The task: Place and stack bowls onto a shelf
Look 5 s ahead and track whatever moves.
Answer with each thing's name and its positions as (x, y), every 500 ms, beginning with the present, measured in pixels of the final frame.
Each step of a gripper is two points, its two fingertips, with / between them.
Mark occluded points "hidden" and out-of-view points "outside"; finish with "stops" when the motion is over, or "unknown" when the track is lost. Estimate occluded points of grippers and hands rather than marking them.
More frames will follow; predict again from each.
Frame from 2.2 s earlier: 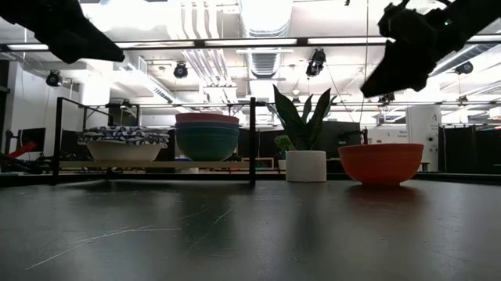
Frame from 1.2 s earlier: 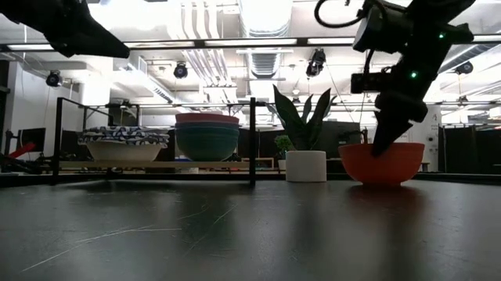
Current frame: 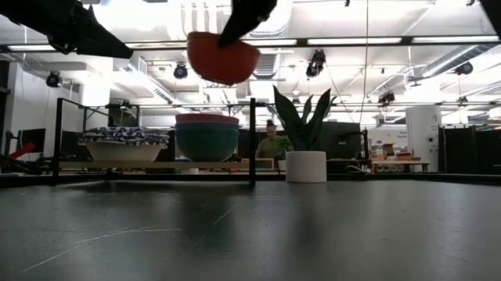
red-orange bowl: (222, 59) (213, 100) (212, 106) (210, 111) (209, 117) (209, 120) stops
left gripper: (132, 55)/(131, 52) (132, 56)/(130, 52) (131, 56)/(130, 53) (131, 56)/(129, 53) (131, 56)/(129, 53) (134, 48)/(134, 44) (138, 39)/(138, 36) (179, 43)/(180, 39) (227, 63)/(221, 41) (240, 77)/(231, 43) (239, 83)/(234, 50)
right gripper: (220, 46)/(222, 44) (207, 92)/(211, 90) (196, 94)/(201, 92) (184, 97)/(192, 94) (173, 99)/(182, 96) (192, 66)/(198, 63) (211, 33)/(214, 31) (254, 15)/(256, 13) (280, 18)/(282, 15) (283, 24)/(285, 22) (285, 29)/(287, 26)

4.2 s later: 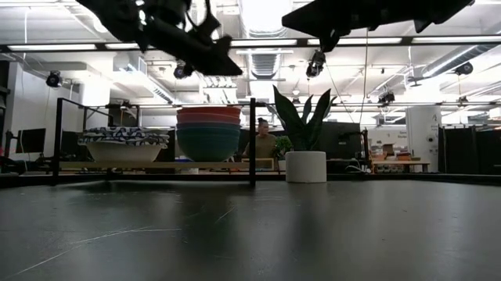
left gripper: (241, 73)/(230, 38) (240, 79)/(232, 46) (238, 85)/(234, 53) (237, 91)/(236, 61) (182, 69)/(181, 53) (136, 54)/(134, 49) (127, 65)/(124, 57) (130, 74)/(127, 68) (133, 84)/(130, 78) (135, 91)/(133, 86) (135, 91)/(133, 86)
right gripper: (282, 22)/(283, 20) (284, 26)/(285, 24) (286, 30)/(288, 28) (288, 34)/(290, 32) (329, 56)/(331, 54) (365, 73)/(367, 70) (380, 66)/(382, 64) (388, 64)/(390, 61) (396, 62)/(398, 59) (402, 60)/(404, 57) (402, 60)/(404, 57)

